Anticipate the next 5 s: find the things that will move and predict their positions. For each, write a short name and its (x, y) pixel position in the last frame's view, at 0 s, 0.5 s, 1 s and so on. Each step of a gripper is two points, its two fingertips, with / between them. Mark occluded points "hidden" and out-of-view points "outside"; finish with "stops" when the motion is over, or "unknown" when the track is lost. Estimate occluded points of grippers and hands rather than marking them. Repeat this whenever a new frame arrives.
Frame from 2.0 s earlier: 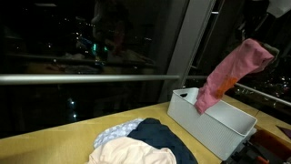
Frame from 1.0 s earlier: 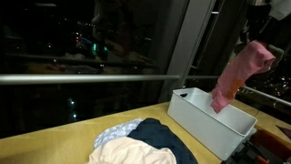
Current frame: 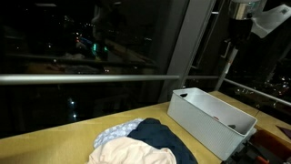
peach shirt: (131, 154) (131, 154) (131, 154) (129, 155) (130, 154) (132, 151) (150, 138) (179, 101) (213, 71) (248, 43) (253, 34)
navy garment: (163, 141) (163, 141) (163, 141) (162, 144) (164, 145) (170, 146) (181, 141) (199, 114) (233, 90) (272, 68) (277, 59)
off-white towel: hidden hidden hidden hidden hidden hidden (146, 162) (164, 147) (194, 126) (225, 104) (233, 97)
lavender checkered cloth: (133, 141) (133, 141) (133, 141) (133, 141) (136, 140) (143, 138) (152, 136) (156, 136) stops
gripper: (237, 49)/(224, 59) (197, 67)/(180, 79) (152, 116)/(133, 128) (147, 152)/outside (142, 154)/(132, 160) (149, 145)/(144, 148) (163, 118)/(158, 120) (188, 77)/(184, 78) (230, 42)/(225, 43) (267, 18)/(261, 19) outside

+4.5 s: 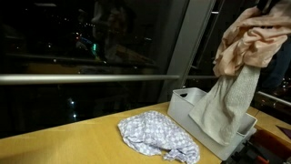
peach shirt: (250, 41) (253, 33) (256, 25) (256, 29) (255, 40) (239, 59) (227, 77) (220, 116) (221, 120) stops
navy garment: (274, 67) (277, 59) (281, 51) (279, 54) (274, 65) (255, 81) (240, 98) (235, 126) hidden hidden hidden
off-white towel: (227, 102) (233, 96) (239, 90) (240, 91) (236, 98) (226, 106) (218, 113) hidden hidden hidden hidden
gripper: (269, 16)/(263, 17) outside outside (277, 5)/(271, 7) (270, 20)/(265, 23) (249, 41)/(245, 43) (232, 59)/(228, 61) (246, 65)/(236, 70) (257, 53)/(239, 65) (215, 76)/(196, 85) (182, 118)/(165, 128)

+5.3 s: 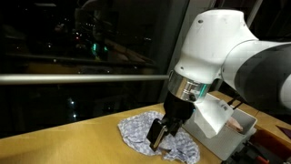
light grey sock: hidden hidden hidden hidden hidden hidden hidden (143, 149) (170, 108) (193, 83) (211, 76)
gripper: (171, 134)/(154, 147) (150, 146)/(132, 161) (134, 161)/outside (142, 151)/outside (138, 162)/outside outside outside (132, 151)/(132, 151) (160, 103)/(160, 103) (190, 84)/(190, 84) (207, 77)/(207, 77)

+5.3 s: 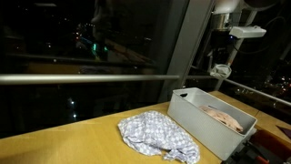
light grey sock: (221, 72) (216, 85) (211, 98) (207, 107) (207, 107) (207, 107) hidden hidden hidden hidden hidden
lavender checkered cloth: (157, 136) (157, 136) (157, 136) (157, 136) (157, 136) (157, 136) (157, 136) (157, 136) (156, 136) (154, 139) (152, 141)
gripper: (213, 76)/(213, 76) (223, 75)/(223, 75) (227, 75)/(223, 76) (225, 73)/(214, 77) (203, 78)/(189, 86) (179, 92)/(167, 105) (169, 108)/(157, 122) (167, 118)/(155, 132) (167, 123)/(156, 135) (162, 133)/(153, 143) (155, 137)/(153, 140)

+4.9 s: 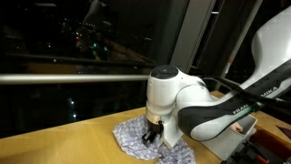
lavender checkered cloth: (152, 141) (152, 143) (171, 133) (190, 107) (208, 78) (218, 72) (224, 76) (226, 79) (223, 83) (209, 88) (202, 94)
gripper: (156, 137)/(152, 141) (162, 132)/(159, 134) (184, 113)/(181, 115) (199, 93)/(197, 95) (218, 57)/(216, 59) (234, 40)/(232, 41) (236, 53)/(234, 54) (242, 63)/(239, 64) (238, 67)/(235, 68) (218, 71)/(216, 72) (216, 81)/(209, 84)

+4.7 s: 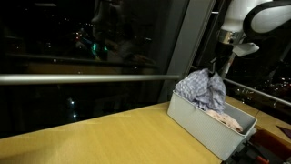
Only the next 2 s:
lavender checkered cloth: (203, 90) (201, 97) (199, 103) stops
gripper: (214, 76)/(211, 77) (215, 80)/(207, 84) (210, 80)/(201, 85) stops

